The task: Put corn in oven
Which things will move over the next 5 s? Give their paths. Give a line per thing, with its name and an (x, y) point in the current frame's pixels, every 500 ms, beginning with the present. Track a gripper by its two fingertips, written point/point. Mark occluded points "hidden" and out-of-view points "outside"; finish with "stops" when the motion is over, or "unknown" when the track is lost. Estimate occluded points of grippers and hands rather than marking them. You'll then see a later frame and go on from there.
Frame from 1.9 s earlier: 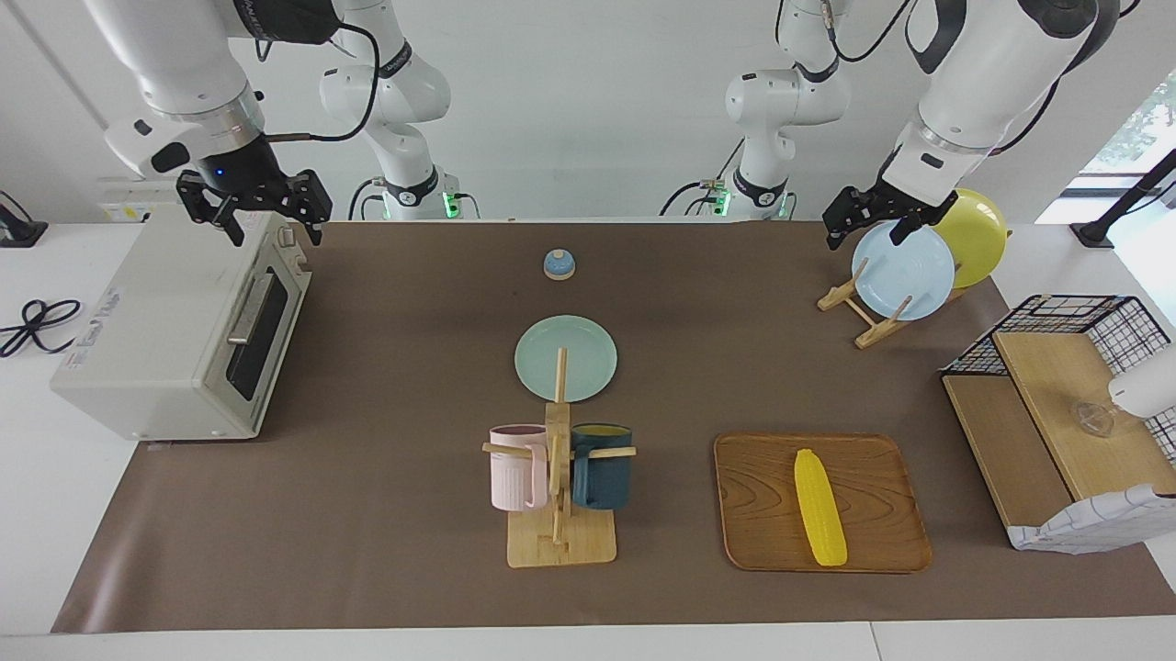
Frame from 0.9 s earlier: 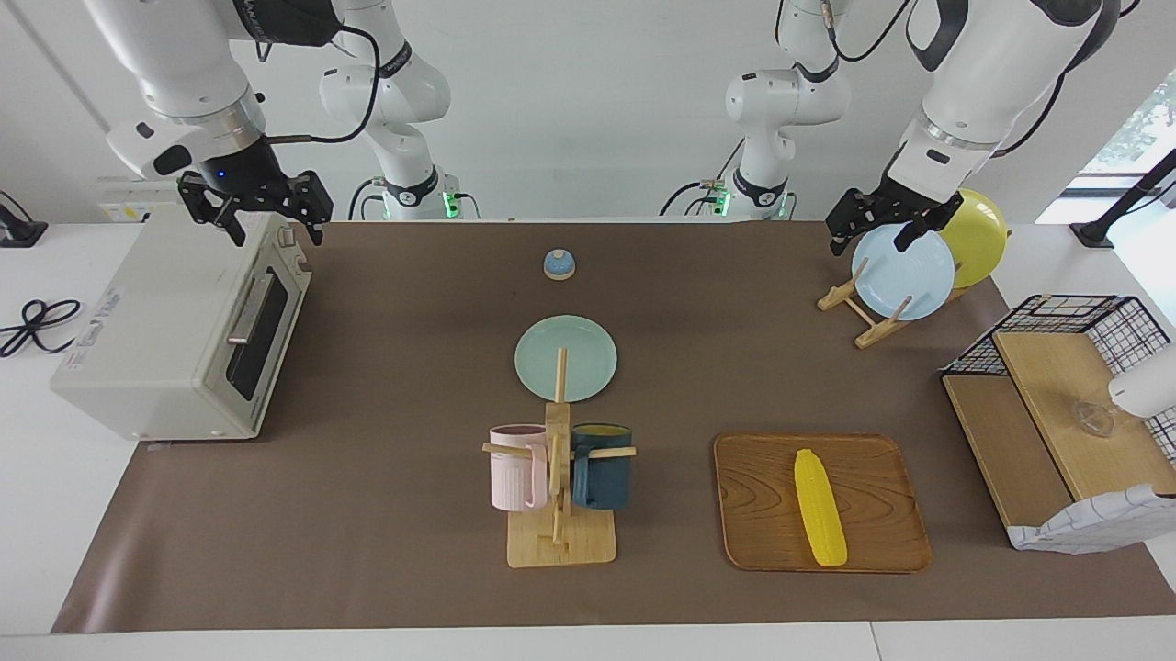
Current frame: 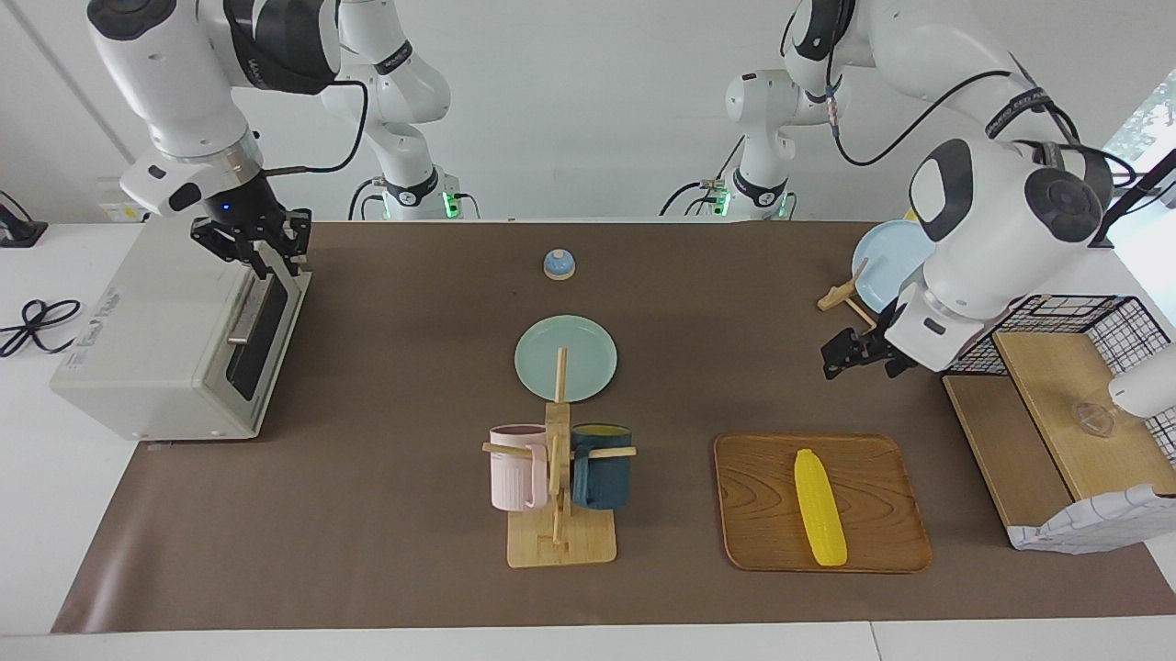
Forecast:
yellow corn cob: (820, 507) (820, 507) (820, 507) (820, 507) (821, 508) (818, 501) (791, 430) (686, 343) (600, 335) (565, 339) (571, 361)
toaster oven door with glass window: (261, 334) (261, 334) (261, 334) (261, 334) (263, 335) (274, 337) (296, 346) (311, 356) (319, 361) stops
robot's left gripper: (826, 431)/(880, 428) (816, 483)/(870, 485) (802, 495)/(856, 498) (797, 500)/(851, 504) (805, 505)/(840, 508) (802, 495)/(835, 496) (752, 395)/(785, 392) (635, 319)/(665, 316) (572, 332)/(601, 331) (545, 339)/(573, 339) (553, 367)/(581, 366)
robot's right gripper: (277, 282)/(279, 282) (266, 294)/(266, 295) (242, 298)/(243, 298) (247, 304)/(247, 304) (253, 305)/(254, 305) (294, 314)/(294, 314) (352, 346)/(353, 346) (368, 360)/(368, 360) (374, 369)/(374, 369) (375, 369)/(375, 369) (388, 372)/(389, 372)

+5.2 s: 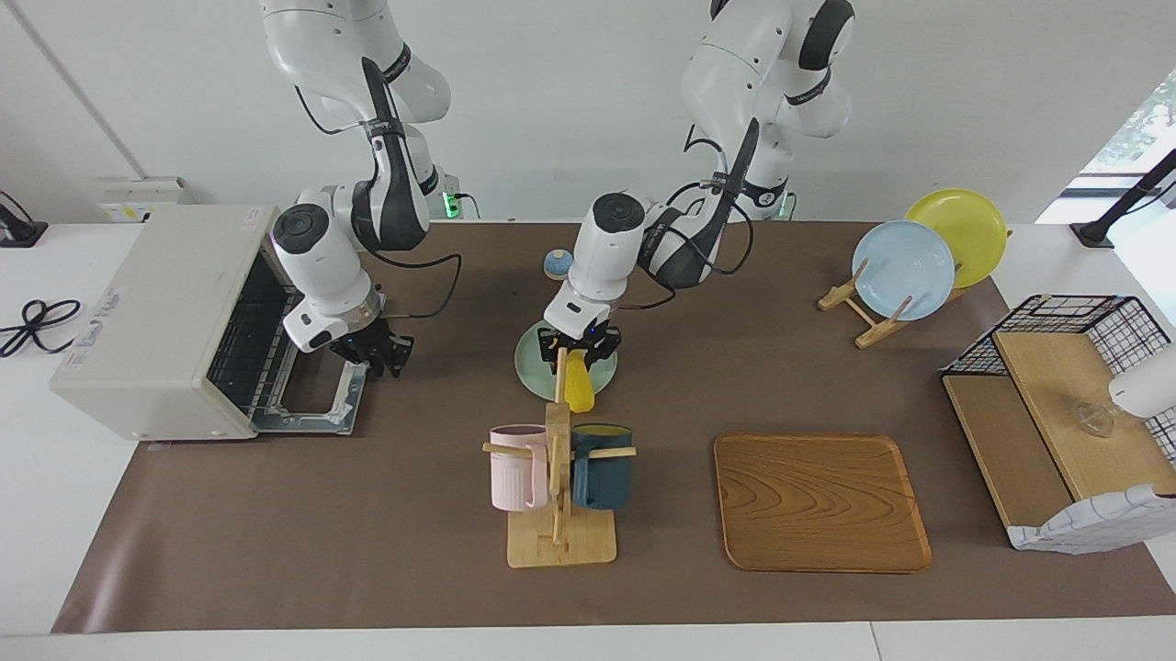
yellow corn cob: (575, 371) (565, 359) (568, 354) (568, 354) (568, 354) (568, 354) (568, 354) (568, 354) (568, 354) (562, 353) (522, 345)
light green plate: (564, 358) (564, 358) (564, 358) (564, 358) (564, 358) (564, 358) (564, 358) (564, 358) (564, 358) (559, 357) (528, 349)
robot's left gripper: (555, 373)/(582, 371) (543, 363)/(571, 362) (553, 352)/(580, 351) (554, 348)/(601, 345) (695, 321)/(746, 312) (828, 279)/(883, 275) (840, 250)/(897, 247) (842, 236)/(902, 234) stops
robot's right gripper: (383, 373)/(393, 374) (366, 370)/(408, 373) (362, 369)/(410, 372) (362, 369)/(411, 372) (376, 363)/(425, 363) (484, 324)/(538, 320) (594, 345)/(644, 344) (606, 353)/(632, 351) (603, 350)/(619, 349) (603, 346)/(610, 346) (579, 342)/(580, 342)

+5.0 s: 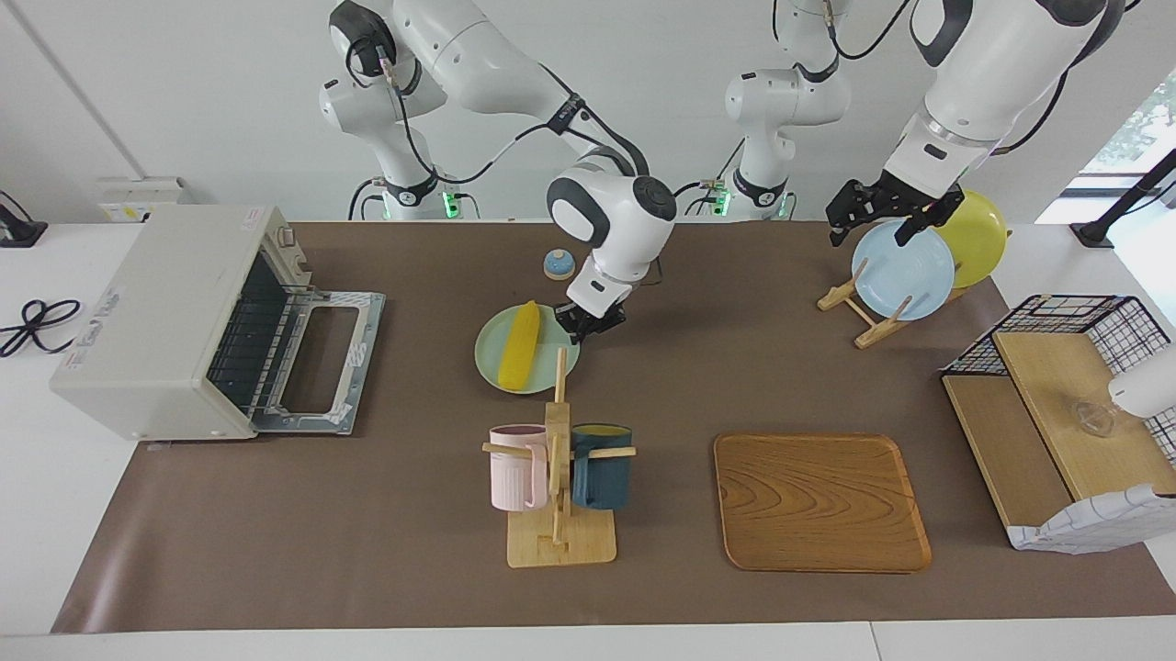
yellow corn cob: (520, 345) (443, 344) (305, 333) (272, 332) (254, 342) (257, 342) (257, 342) (257, 342) (257, 342) (257, 342) (243, 338)
light green plate: (527, 349) (449, 347) (309, 334) (274, 331) (258, 343) (260, 343) (261, 343) (261, 343) (261, 343) (261, 343) (246, 340)
robot's right gripper: (576, 342)/(578, 342) (456, 353)/(458, 353) (351, 322)/(353, 322) (317, 330)/(318, 330) (308, 333)/(309, 333) (301, 333)/(316, 332) (319, 332)/(334, 330) (372, 355)/(373, 355) (387, 371)/(388, 371) (376, 363)/(376, 364) (364, 350)/(364, 350)

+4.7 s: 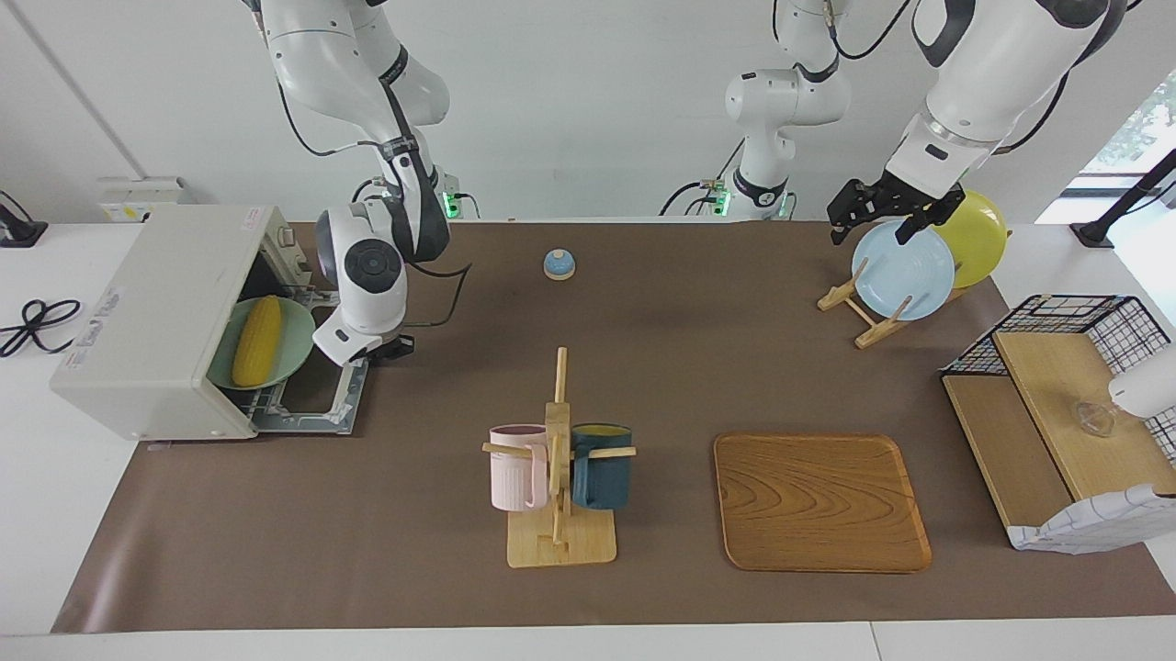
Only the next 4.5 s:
light green plate: (261, 343) (237, 338) hidden hidden hidden hidden hidden hidden hidden hidden
toaster oven door with glass window: (322, 362) (301, 348) (278, 340) (261, 334) stops
robot's right gripper: (373, 361)/(374, 361) (346, 335)/(346, 335) (254, 302)/(255, 302) (248, 289)/(261, 288) (218, 255)/(286, 248) (226, 256)/(297, 248) (251, 249)/(323, 240) (245, 246)/(315, 239) (242, 244)/(312, 238) (215, 240)/(285, 237)

